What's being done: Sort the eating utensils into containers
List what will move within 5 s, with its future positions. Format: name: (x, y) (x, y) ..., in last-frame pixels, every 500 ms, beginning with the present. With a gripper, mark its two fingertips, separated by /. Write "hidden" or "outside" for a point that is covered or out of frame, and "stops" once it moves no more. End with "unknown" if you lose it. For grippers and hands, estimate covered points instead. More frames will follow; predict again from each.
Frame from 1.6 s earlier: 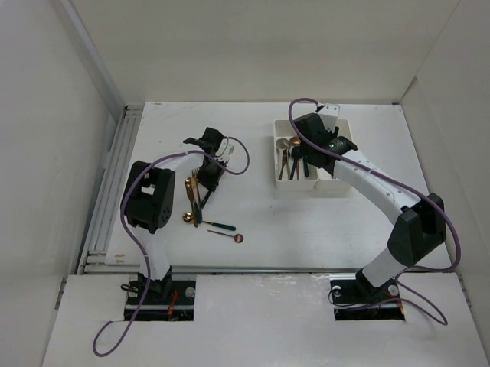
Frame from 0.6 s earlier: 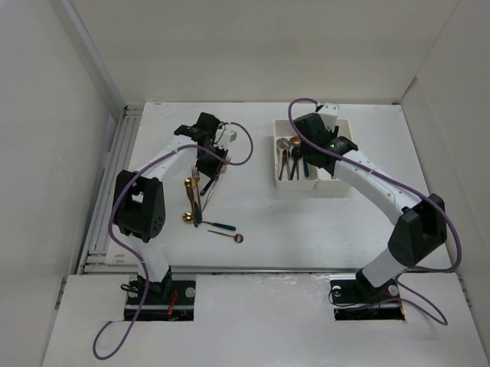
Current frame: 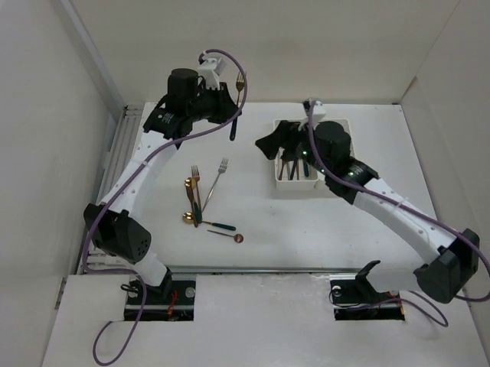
gold fork with dark green handle: (237, 106) (238, 114) (239, 122) (241, 130) (289, 144) (329, 156) (325, 157) hidden hidden (325, 157) (325, 157)
silver fork: (214, 185) (214, 185) (214, 185) (214, 185) (214, 185) (214, 185) (214, 185) (221, 166) (229, 149) (239, 137) hidden
robot's left gripper: (238, 111)/(241, 112) (244, 117)/(247, 117) (245, 126)/(247, 126) (236, 131)/(252, 131) (210, 136)/(237, 140) (199, 183)/(217, 192) (211, 183)/(221, 188) (220, 180)/(222, 180) (235, 124)/(236, 124) (241, 130)/(243, 130) (219, 135)/(243, 134)
robot's right gripper: (256, 141)/(274, 140) (233, 147)/(248, 146) (232, 144)/(241, 145) (237, 144)/(238, 144) (321, 135)/(323, 135) (330, 158)/(336, 157) (332, 155)/(341, 154) (332, 135)/(345, 135) (240, 146)/(261, 144) (235, 143)/(235, 143) (273, 131)/(273, 131)

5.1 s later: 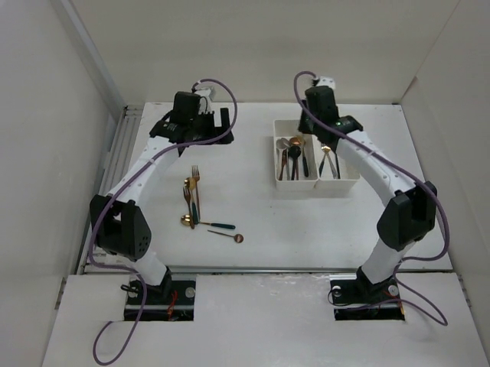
copper fork: (198, 193) (198, 193) (198, 193) (199, 192) (205, 189) (213, 171) (223, 133) (227, 129) hidden (336, 158) (336, 158)
robot's left gripper: (207, 138)/(233, 138) (189, 175)/(206, 177) (194, 185)/(202, 185) (197, 190)/(204, 190) (202, 188)/(204, 188) (215, 169)/(217, 169) (224, 123)/(226, 122) (228, 126)/(229, 126) (211, 133)/(234, 132) (189, 179)/(209, 182) (191, 195)/(202, 198)
robot's right gripper: (304, 123)/(304, 123) (341, 164)/(343, 163) (338, 154)/(350, 154) (340, 152)/(352, 152) (343, 149)/(355, 149) (302, 141)/(330, 140) (225, 145)/(243, 142) (223, 147)/(223, 147) (259, 135)/(260, 135) (343, 155)/(343, 155) (335, 160)/(349, 160)

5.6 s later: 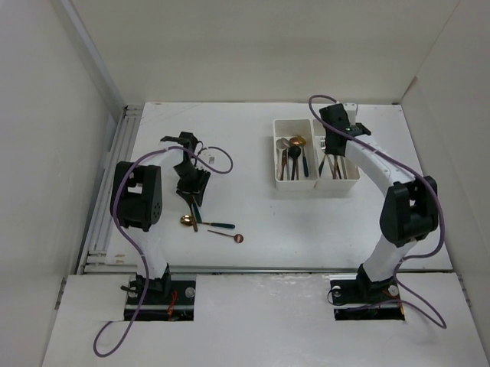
gold spoon with dark green handle: (194, 200) (200, 200) (206, 199) (215, 178) (225, 136) (228, 125) (229, 129) (239, 129) (269, 129) (285, 147) (299, 163)
robot's left gripper: (193, 203)/(201, 205) (199, 203)/(205, 205) (206, 202)/(213, 206) (214, 194)/(216, 195) (227, 131)/(230, 131) (231, 134)/(233, 133) (231, 135)/(233, 135) (233, 137)/(236, 136) (191, 162)/(217, 165) (177, 192)/(201, 197) (182, 199)/(195, 202)
robot's right gripper: (338, 150)/(354, 151) (339, 149)/(355, 149) (341, 146)/(356, 147) (334, 141)/(356, 143) (231, 149)/(253, 144) (217, 155)/(235, 151) (217, 149)/(230, 147) (229, 149)/(232, 148) (287, 143)/(289, 143) (296, 163)/(307, 163) (295, 157)/(311, 158)

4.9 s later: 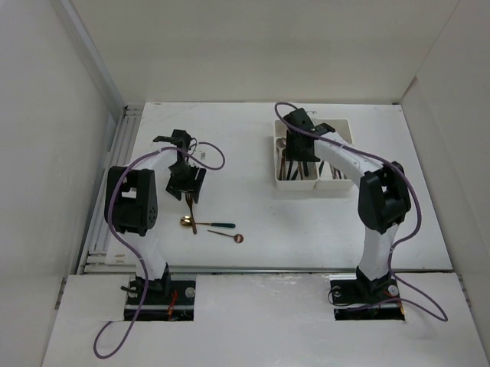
brown wooden fork: (191, 212) (191, 212) (193, 199) (192, 189) (191, 184) (194, 187) (201, 171) (213, 139) (217, 136) (254, 144) (337, 158)
gold spoon with dark green handle: (207, 223) (207, 223) (200, 217) (198, 210) (198, 206) stops
robot's left gripper: (182, 199)/(197, 202) (183, 206)/(195, 208) (195, 196)/(197, 196) (190, 179)/(200, 180) (190, 180)/(198, 182) (191, 188)/(193, 188) (204, 167)/(206, 167) (213, 130)/(214, 130) (218, 136)/(219, 136) (206, 142)/(225, 139) (187, 179)/(210, 179)
robot's right gripper: (294, 159)/(311, 160) (295, 147)/(313, 148) (299, 143)/(317, 145) (301, 141)/(319, 142) (303, 139)/(321, 140) (304, 138)/(322, 140) (276, 143)/(302, 142) (209, 159)/(228, 156) (209, 152)/(219, 151) (234, 147)/(235, 147) (337, 150)/(340, 150)

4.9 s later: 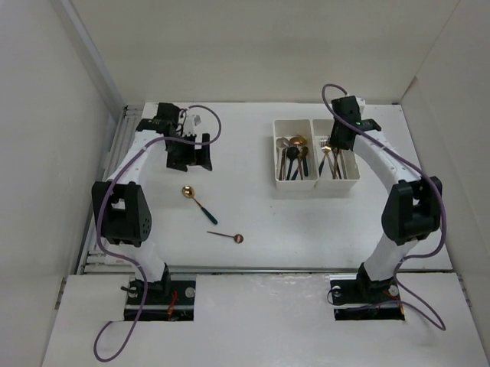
gold spoon with dark green handle: (199, 205) (199, 205) (199, 205) (198, 205) (201, 196) (237, 168) (303, 153) (303, 156) stops
small copper spoon: (226, 236) (226, 236) (226, 236) (226, 236) (226, 236) (226, 236) (226, 236) (226, 236) hidden hidden (228, 174)
robot's left gripper: (188, 170)/(212, 169) (189, 185)/(211, 185) (146, 162)/(174, 157) (96, 170)/(125, 155) (94, 171)/(122, 155) (112, 163)/(140, 154) (204, 182)/(212, 207) (231, 213)/(224, 240) (231, 226)/(225, 241) (232, 229)/(232, 230) (231, 170)/(231, 171)
robot's right gripper: (337, 144)/(337, 144) (329, 158)/(348, 160) (232, 168)/(257, 158) (194, 220)/(210, 207) (202, 212)/(202, 212) (230, 159)/(232, 159) (287, 158)/(288, 158) (288, 156)/(307, 158) (296, 133)/(317, 136) (307, 126)/(331, 131) (299, 146)/(322, 149)

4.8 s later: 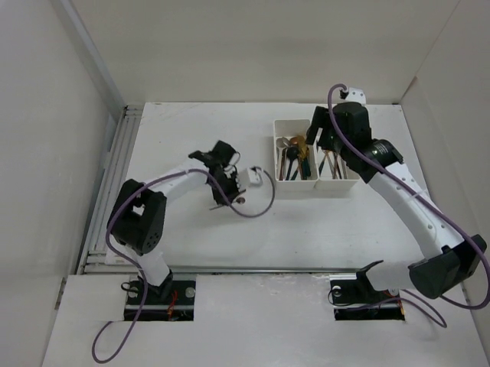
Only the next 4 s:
small copper spoon: (228, 203) (228, 136) (231, 130) (235, 128) hidden (284, 158) stops
robot's left gripper: (231, 203)/(231, 205) (228, 134)/(230, 135) (232, 127)/(233, 127) (232, 128)/(236, 128) (204, 122)/(229, 123) (176, 119)/(204, 117) (131, 121)/(161, 111) (106, 131)/(137, 118) (99, 138)/(130, 123)
robot's right gripper: (309, 131)/(332, 135) (252, 156)/(273, 153) (223, 147)/(234, 146) (225, 145)/(225, 145) (284, 137)/(284, 137) (292, 148)/(311, 149) (428, 109)/(454, 131) (458, 139)/(480, 169) (458, 138)/(479, 168)

